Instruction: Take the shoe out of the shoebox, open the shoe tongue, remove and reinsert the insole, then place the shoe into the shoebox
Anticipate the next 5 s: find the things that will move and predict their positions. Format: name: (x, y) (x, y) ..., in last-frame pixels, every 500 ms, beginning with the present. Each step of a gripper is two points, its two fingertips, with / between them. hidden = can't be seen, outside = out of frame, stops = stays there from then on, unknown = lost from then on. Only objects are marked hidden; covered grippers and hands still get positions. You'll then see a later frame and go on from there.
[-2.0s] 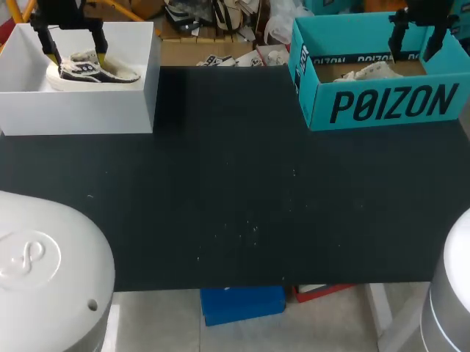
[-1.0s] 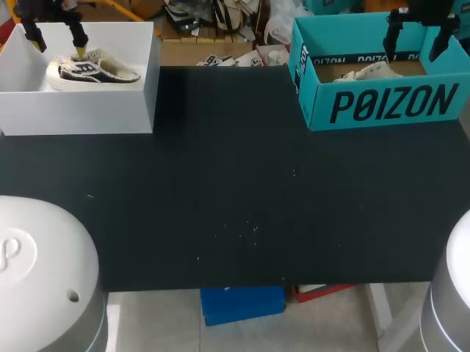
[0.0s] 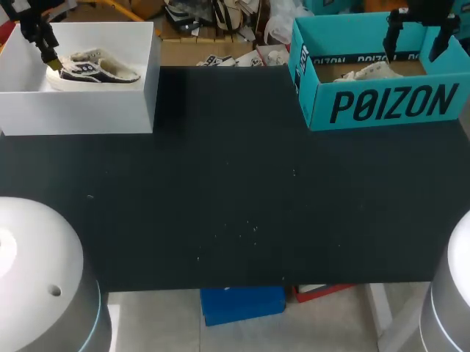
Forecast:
black and white canvas sneaker: (93, 73) (93, 73) (93, 73) (93, 73) (93, 73) (92, 74) (91, 75) (88, 59) (97, 46) (124, 61) (147, 79)
robot's left gripper: (55, 47)/(60, 67) (56, 51)/(49, 63) (70, 54)/(51, 66) (85, 56)/(71, 66) (92, 65)/(83, 73) (94, 80)/(87, 87) (93, 85)/(93, 86) (85, 65)/(85, 65) (100, 29)/(99, 29) (148, 44)/(148, 45) (144, 76)/(144, 77)

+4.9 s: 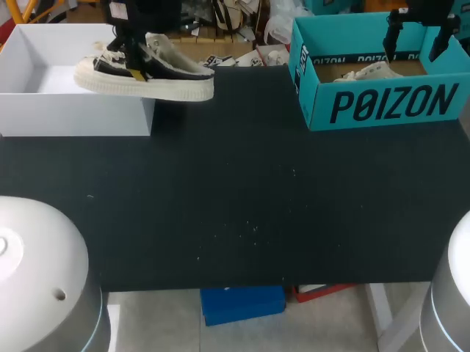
black and white canvas sneaker: (145, 73) (156, 101) (176, 128) (209, 155) (228, 170) (239, 177) stops
robot's left gripper: (147, 74)/(146, 75) (145, 101)/(145, 102) (183, 133)/(182, 134) (215, 162)/(215, 163) (240, 178)/(240, 179) (264, 177)/(262, 191) (257, 143)/(253, 180) (227, 138)/(223, 177) (224, 139)/(223, 178) (200, 155)/(202, 196) (177, 145)/(177, 183)

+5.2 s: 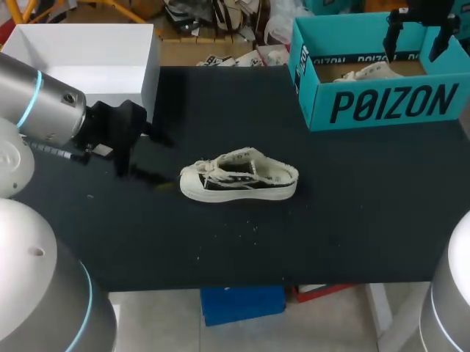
robot's left gripper: (176, 142)/(176, 178) (175, 135)/(177, 168) stops
robot's right gripper: (390, 58)/(427, 56) (390, 58)/(427, 56) (387, 56)/(424, 55) (364, 70)/(394, 56) (358, 84)/(373, 60) (357, 100)/(353, 72) (325, 122)/(312, 90) (320, 126)/(309, 94) (303, 159)/(301, 128) (290, 181)/(291, 151) (288, 186)/(289, 158)

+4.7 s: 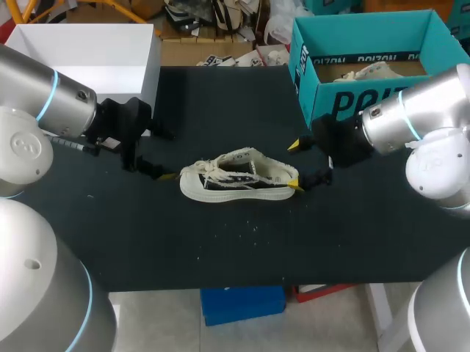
robot's left gripper: (176, 136)/(177, 168) (176, 136)/(177, 168) (176, 136)/(177, 168) (176, 136)/(177, 168) (177, 134)/(181, 165) (191, 133)/(203, 161) (204, 140)/(226, 159) (214, 149)/(246, 155) (225, 147)/(262, 147) (227, 153)/(263, 160) (226, 158)/(260, 167)
robot's right gripper: (289, 184)/(290, 154) (286, 188)/(288, 160) (281, 191)/(283, 165) (277, 195)/(279, 169) stops

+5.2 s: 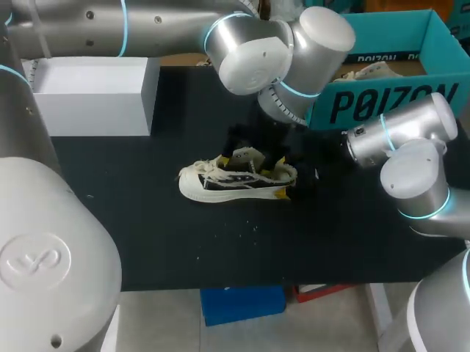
robot's left gripper: (227, 158)/(259, 168) (240, 164)/(247, 166) (245, 148)/(246, 148) (233, 145)/(233, 145) (213, 151)/(214, 151) (197, 160)/(199, 160) (173, 162)/(202, 162) (159, 170)/(194, 170) (180, 146)/(212, 150) (229, 133)/(233, 134) (240, 134)/(240, 134)

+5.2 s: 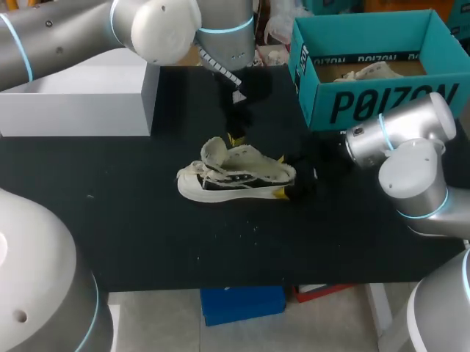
robot's left gripper: (242, 141)/(242, 141) (237, 143)/(237, 143) (246, 149)/(246, 149) (249, 159)/(249, 159) (248, 159)/(248, 159) (245, 167)/(245, 167) (248, 183)/(248, 183) (251, 188)/(251, 188) (251, 180)/(249, 188) (248, 177)/(250, 187) (247, 171)/(248, 184)

